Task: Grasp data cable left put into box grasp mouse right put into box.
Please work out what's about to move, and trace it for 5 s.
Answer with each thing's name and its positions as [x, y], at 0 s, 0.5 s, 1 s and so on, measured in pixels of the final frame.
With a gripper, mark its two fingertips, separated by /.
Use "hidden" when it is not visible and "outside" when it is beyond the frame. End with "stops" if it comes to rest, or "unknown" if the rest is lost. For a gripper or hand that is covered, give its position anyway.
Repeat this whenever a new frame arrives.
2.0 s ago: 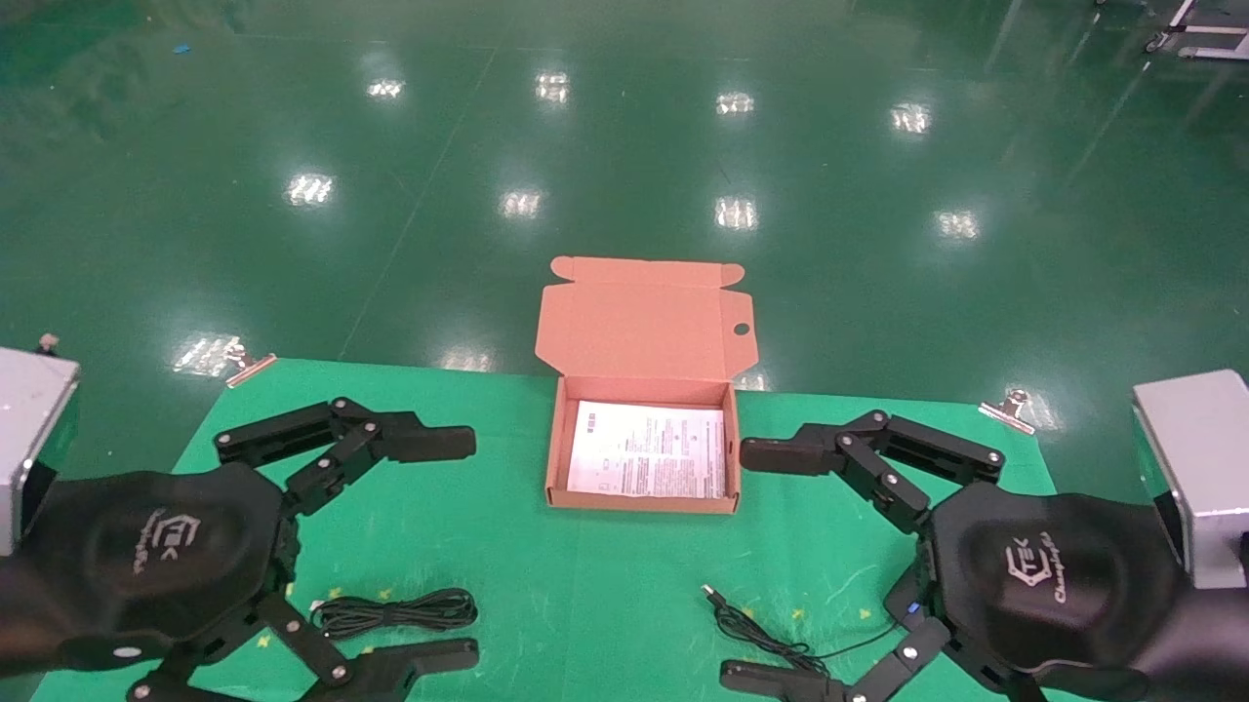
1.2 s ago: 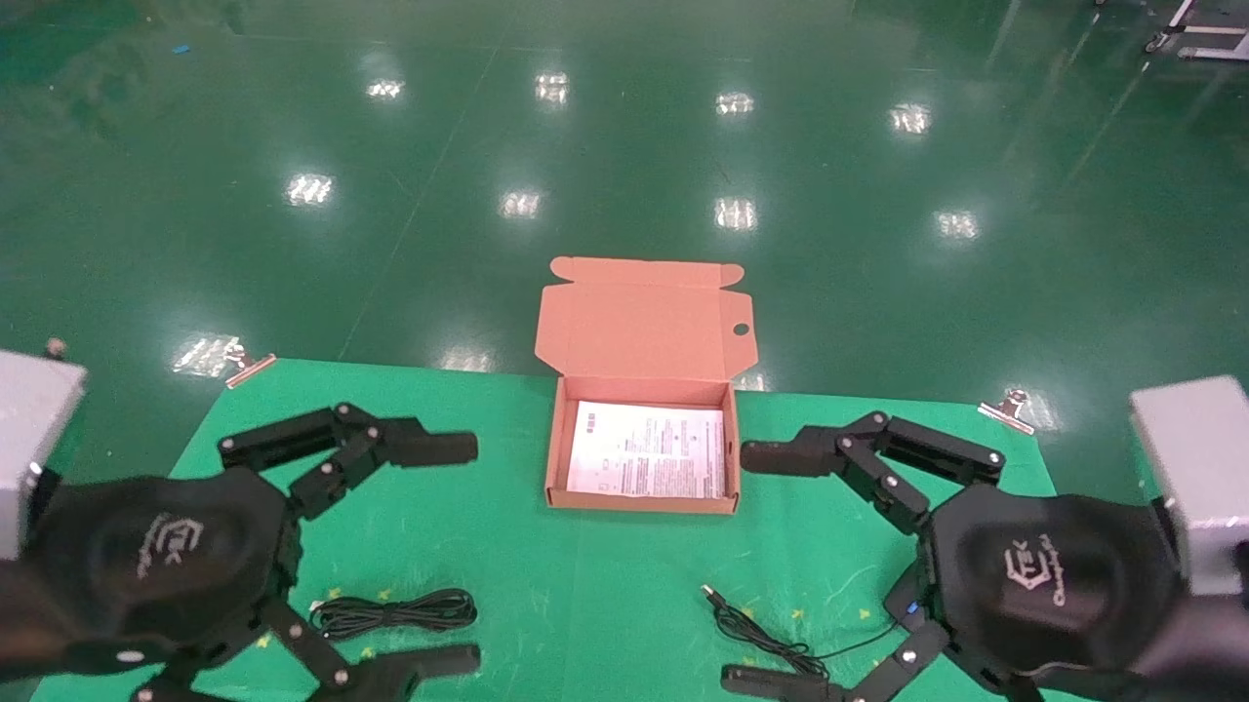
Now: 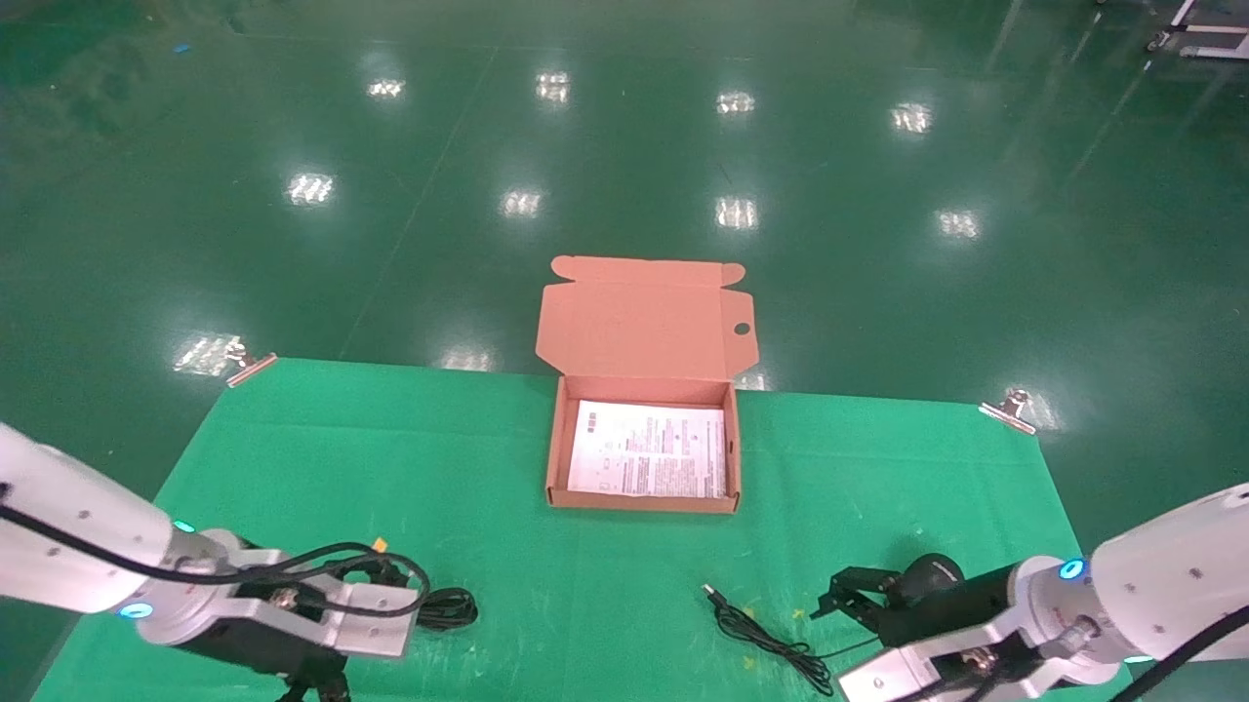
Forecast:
coiled black data cable: [394, 612] [394, 612] [394, 612] [394, 612] [394, 612] [395, 612] [398, 612] [392, 608] [408, 456] [472, 277] [437, 265]
black wired mouse: [923, 591] [923, 591] hidden hidden hidden hidden hidden [919, 593] [911, 507] [726, 230] [701, 271]
robot's left gripper: outside/[412, 631] [395, 690]/[404, 607] [391, 674]/[390, 599] [381, 669]/[379, 595] [381, 663]/[380, 596] [385, 654]/[384, 609] [387, 641]/[386, 624] [380, 611]/[381, 600] [398, 468]/[398, 457] [447, 301]/[447, 289] [460, 222]/[458, 210]
robot's right gripper: outside/[824, 631] [837, 693]/[805, 608] [802, 694]/[782, 610] [802, 681]/[783, 601] [801, 677]/[783, 604] [795, 665]/[783, 616] [788, 650]/[784, 632] [799, 608]/[798, 603] [850, 401]/[850, 397] [751, 160]/[752, 155] [664, 96]/[665, 91]

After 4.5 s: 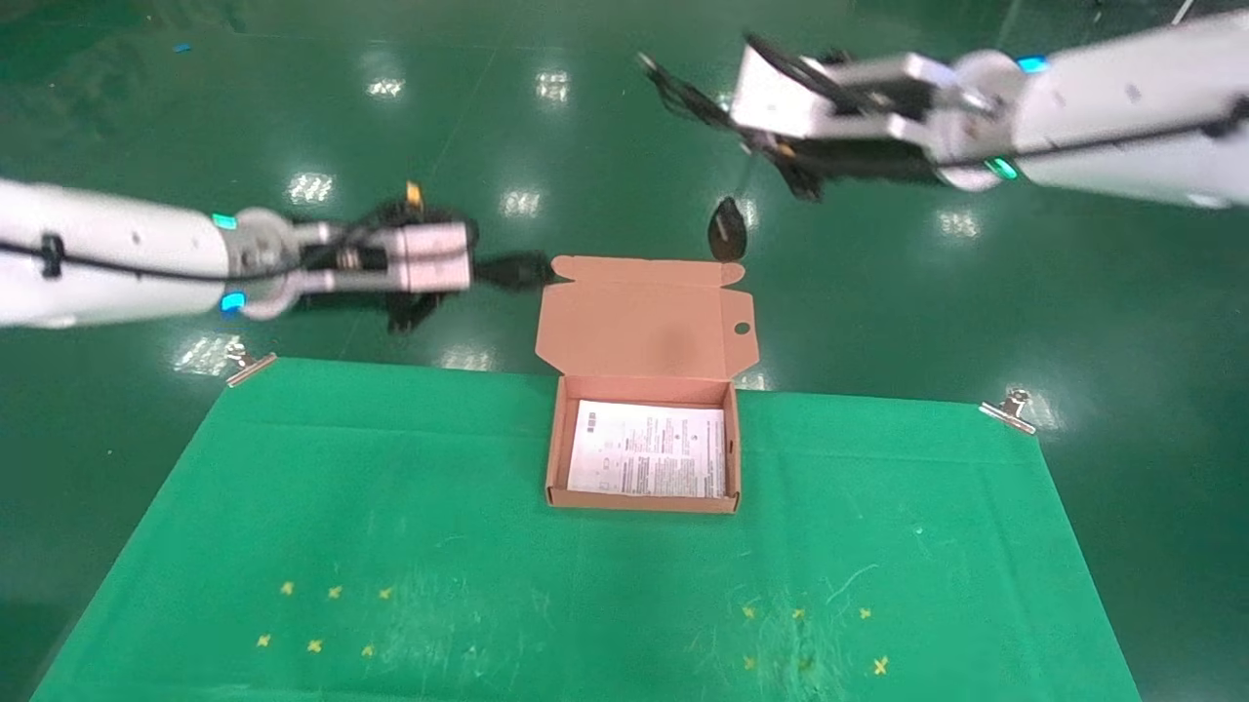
coiled black data cable: [472, 277] [437, 265] [401, 254] [348, 264] [349, 265] [370, 273] [470, 311] [547, 348] [588, 383] [630, 419] [640, 441]
black wired mouse: [726, 230] [701, 271] [676, 312] [597, 382] [600, 445] [620, 458] [624, 464] stops
robot's left gripper: [447, 301]/[447, 289] [460, 222]/[458, 210] [392, 253]/[390, 242] [327, 278]/[325, 267] [321, 281]/[319, 269] [323, 283]/[321, 271] [410, 312]/[408, 301] [553, 366]/[553, 356] [617, 401]/[617, 390] [630, 403]/[630, 390] [605, 323]/[601, 293]
robot's right gripper: [751, 160]/[752, 155] [664, 96]/[665, 91] [641, 161]/[641, 157] [586, 284]/[586, 280] [618, 365]/[619, 362] [639, 401]/[639, 397] [659, 394]/[660, 382] [760, 362]/[769, 323] [806, 371]/[823, 306] [810, 377]/[829, 303] [823, 321]/[839, 241]

